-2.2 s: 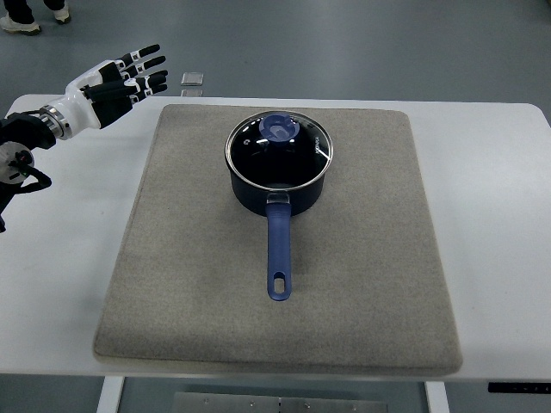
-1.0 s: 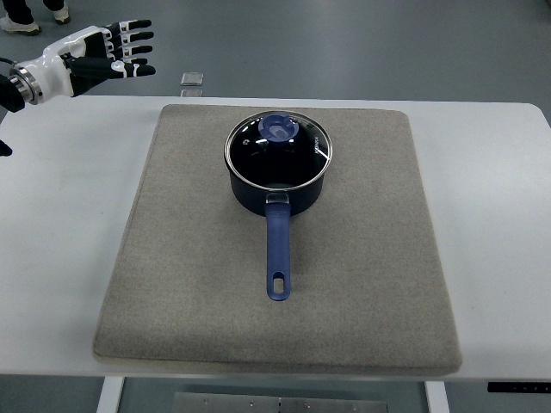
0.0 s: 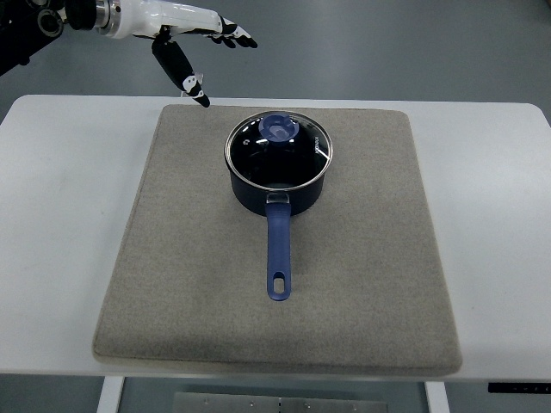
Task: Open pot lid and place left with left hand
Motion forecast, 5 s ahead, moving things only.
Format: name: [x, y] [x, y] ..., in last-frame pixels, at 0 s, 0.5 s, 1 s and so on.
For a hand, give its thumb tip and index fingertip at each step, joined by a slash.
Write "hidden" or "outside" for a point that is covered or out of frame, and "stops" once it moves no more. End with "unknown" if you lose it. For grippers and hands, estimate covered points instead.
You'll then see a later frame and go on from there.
glass pot lid with blue knob: [278, 151] [278, 151] [278, 151] [278, 151] [278, 151] [278, 151] [278, 151] [278, 151] [279, 145] [266, 109] [182, 90]
black and white robot hand: [208, 106]/[256, 46] [254, 123]/[311, 74] [255, 134]/[312, 93] [258, 142]/[312, 109] [261, 148]/[312, 122] [262, 147]/[309, 125] [265, 146]/[304, 128] [266, 146]/[302, 128] [269, 141]/[303, 123] [261, 107]/[287, 90] [177, 89]/[200, 69]

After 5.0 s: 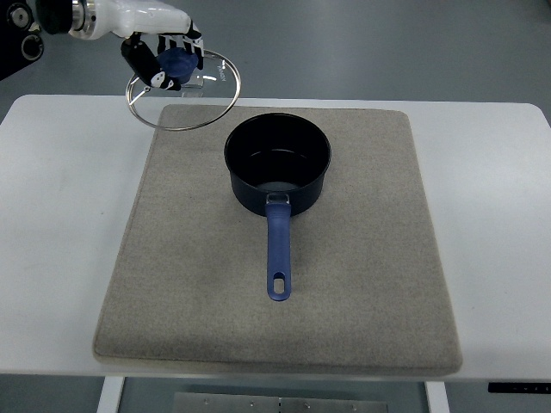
glass pot lid with blue knob: [183, 89] [155, 138] [170, 161] [174, 161] [173, 166] stops
black and white robot hand: [178, 88]/[201, 68] [151, 138]/[170, 119] [165, 161]/[183, 142] [170, 161]/[187, 142] [167, 169]/[196, 130] [171, 136]/[182, 92] [177, 92]/[161, 47] [143, 80]/[143, 46] [143, 64]/[144, 40] [133, 64]/[134, 41] [132, 68]/[133, 46]

